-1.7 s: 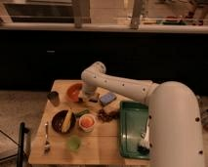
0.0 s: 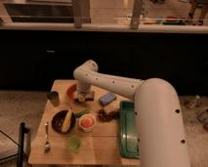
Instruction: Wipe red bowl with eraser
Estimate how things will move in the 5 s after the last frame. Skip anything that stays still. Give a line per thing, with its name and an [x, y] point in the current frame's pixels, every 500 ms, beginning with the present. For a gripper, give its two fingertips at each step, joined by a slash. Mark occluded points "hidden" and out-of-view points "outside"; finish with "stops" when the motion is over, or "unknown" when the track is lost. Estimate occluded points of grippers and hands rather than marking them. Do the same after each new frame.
white eraser: [79, 95] [79, 94] [81, 91] [81, 88] [78, 88] [73, 90] [73, 92] [77, 91] [77, 89] [73, 89] [73, 92]
robot's right gripper: [81, 98]/[81, 97] [81, 97]/[81, 96] [83, 93]/[83, 92] [84, 90]/[84, 89] [81, 89]/[81, 88] [74, 90]/[74, 89] [74, 94]/[74, 93] [80, 94]/[80, 93] [80, 90]/[80, 89] [74, 89]/[74, 88] [71, 94]/[71, 93]

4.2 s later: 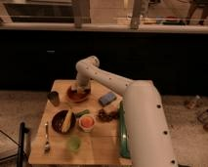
red bowl: [78, 93] [78, 93] [76, 93] [73, 93] [72, 93] [72, 93] [72, 93] [71, 93] stops
white eraser: [75, 88] [72, 90] [74, 93] [77, 93] [77, 88] [72, 87] [68, 91] [71, 91] [75, 91] [75, 86] [71, 88]
robot's right gripper: [79, 89]/[78, 88] [72, 91]/[72, 90] [74, 96]/[74, 95] [80, 96]/[80, 95] [80, 90]/[80, 89] [74, 89]/[74, 88] [69, 93]/[69, 92] [72, 97]/[72, 96] [78, 94]/[78, 93] [78, 89]/[78, 88] [73, 89]/[73, 88]

